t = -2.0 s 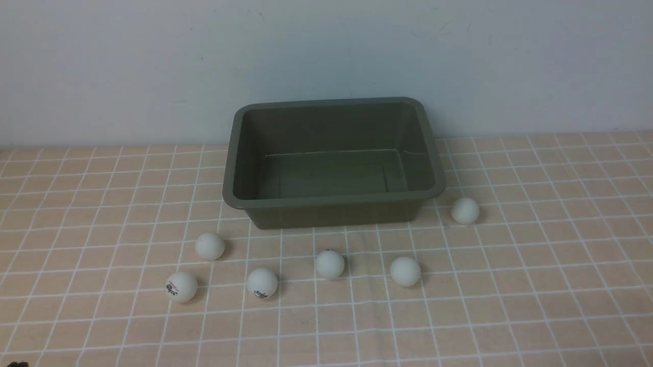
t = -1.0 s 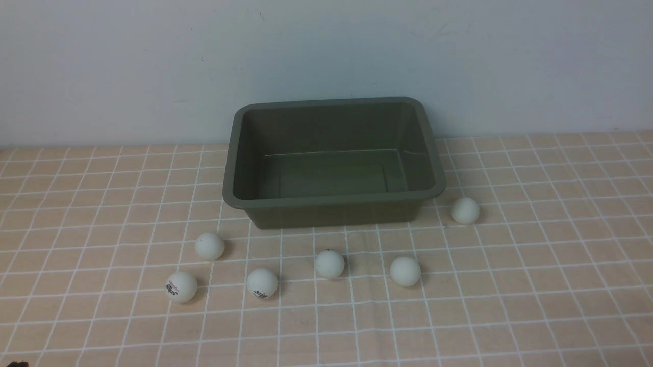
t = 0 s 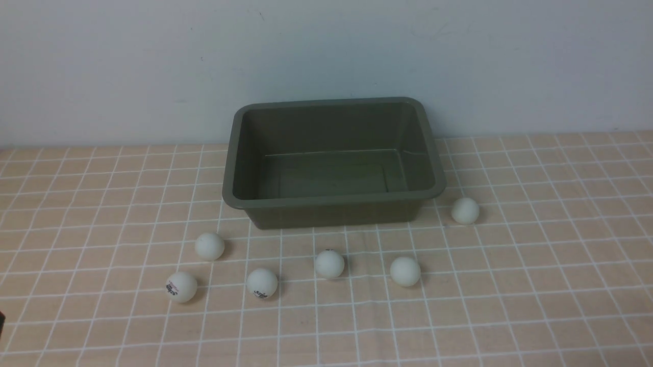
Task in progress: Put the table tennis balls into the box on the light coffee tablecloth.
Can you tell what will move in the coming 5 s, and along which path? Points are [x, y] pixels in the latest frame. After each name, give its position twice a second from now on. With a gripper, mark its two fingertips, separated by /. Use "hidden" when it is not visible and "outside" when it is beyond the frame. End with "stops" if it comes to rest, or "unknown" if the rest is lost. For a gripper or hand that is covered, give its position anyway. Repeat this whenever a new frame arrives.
white table tennis ball: [182, 286] [182, 286] [182, 286] [182, 286] [182, 286] [182, 286] [182, 286] [182, 286] [182, 286] hidden [271, 199]
robot's left gripper: outside outside outside [19, 288]/[22, 288] [31, 299]/[75, 310] [102, 271]/[134, 286] [139, 248]/[172, 264] [177, 263]/[202, 279] [173, 275]/[198, 291] [176, 230]/[201, 244] [256, 147]/[277, 161]

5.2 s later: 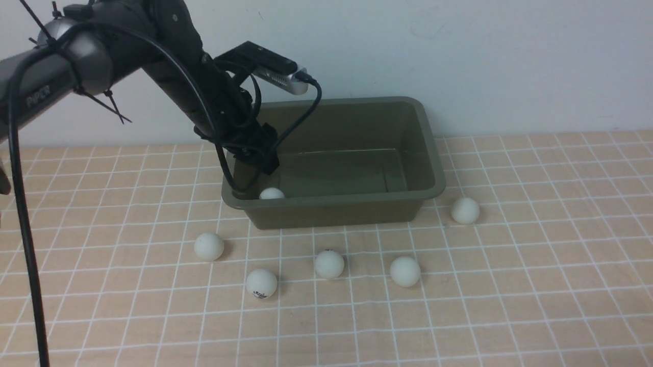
white table tennis ball: [271, 199] [276, 203] hidden hidden [311, 203] [306, 203] [301, 203] [306, 203] [319, 202] [348, 199] [376, 199]
white table tennis ball: [209, 246] [209, 246] [209, 246] [209, 246] hidden hidden hidden hidden [276, 200] hidden hidden
robot's left gripper: [246, 149]/[273, 167] [170, 88]/[191, 97] [165, 176]/[182, 196] [187, 224]/[207, 243] [202, 235]/[219, 251] [203, 240]/[220, 256] [216, 175]/[231, 188] [229, 153]/[244, 164] [272, 161]/[287, 179] [204, 89]/[224, 101] [159, 145]/[159, 145]

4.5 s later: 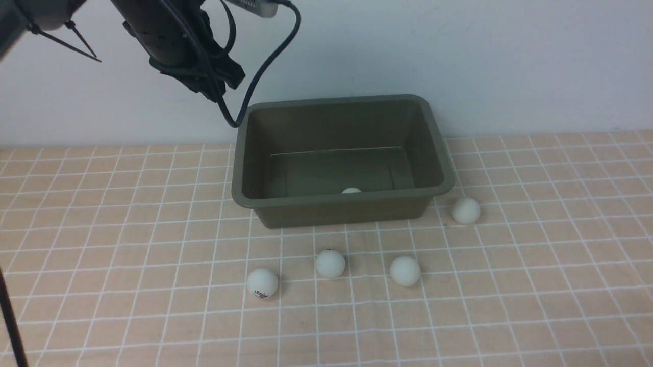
white table tennis ball: [351, 199] [378, 199] [393, 199] hidden [367, 200] [353, 199] [354, 199] [354, 199] [358, 199] [364, 199] hidden
white table tennis ball: [262, 283] [262, 283] [262, 283] [262, 283] [262, 283] [263, 276] [295, 216] [324, 161] [311, 179] [314, 155] [316, 152]
robot's left gripper: [203, 87]/[219, 96] [154, 159]/[154, 159] [201, 250]/[203, 252] [230, 253]/[256, 272] [253, 257]/[279, 277] [243, 269]/[263, 285] [258, 290]/[275, 305] [313, 156]/[332, 170] [296, 132]/[324, 152] [279, 165]/[290, 169] [274, 306]/[276, 307]

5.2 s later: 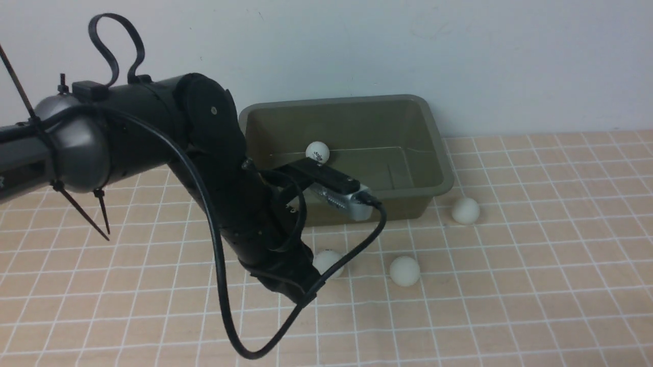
white table tennis ball: hidden hidden hidden hidden hidden hidden hidden [276, 177] [276, 174] [280, 183] [277, 194]
white table tennis ball: [330, 264] hidden [330, 264] [336, 228] [343, 191] [354, 166] [373, 158] [391, 149] [396, 147] stops
robot's left gripper: [298, 301]/[301, 304] [307, 260]/[340, 270] [312, 258]/[345, 266] [327, 265]/[349, 275] [331, 252]/[352, 268] [304, 140]/[325, 152] [280, 114]/[306, 129] [226, 39]/[229, 41] [119, 131]/[119, 131] [127, 194]/[127, 194] [148, 196]/[148, 196]

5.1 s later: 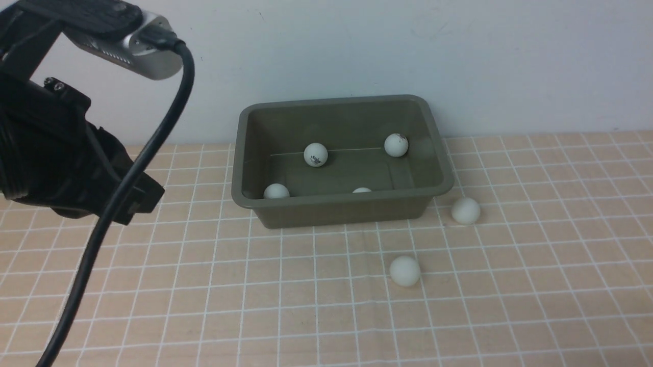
white table tennis ball: [276, 196] [278, 194] [280, 183] stops
robot's left gripper: [151, 196]/[151, 196] outside outside [0, 335]/[0, 335] outside outside outside stops

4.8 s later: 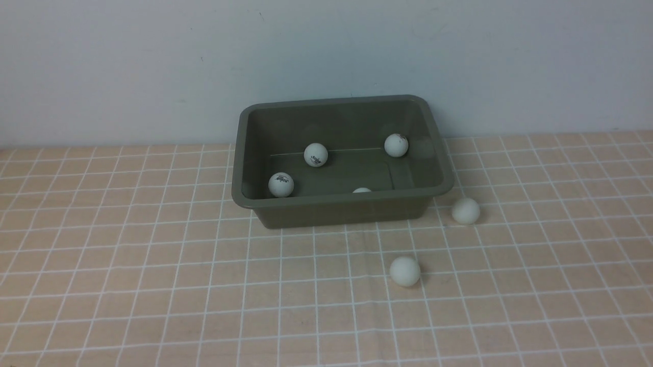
white table tennis ball: [405, 271] [405, 271] [405, 271] [405, 271] [405, 271] [405, 271] [405, 271] hidden hidden hidden [391, 167]
robot's right gripper: outside [622, 306]/[629, 302] [535, 272]/[568, 253] [508, 203]/[524, 180] [441, 231]/[464, 205] [400, 259]/[431, 246] [395, 268]/[425, 257] [387, 273]/[416, 262] [396, 276]/[417, 266] [392, 184]/[414, 170] [376, 154]/[394, 142]

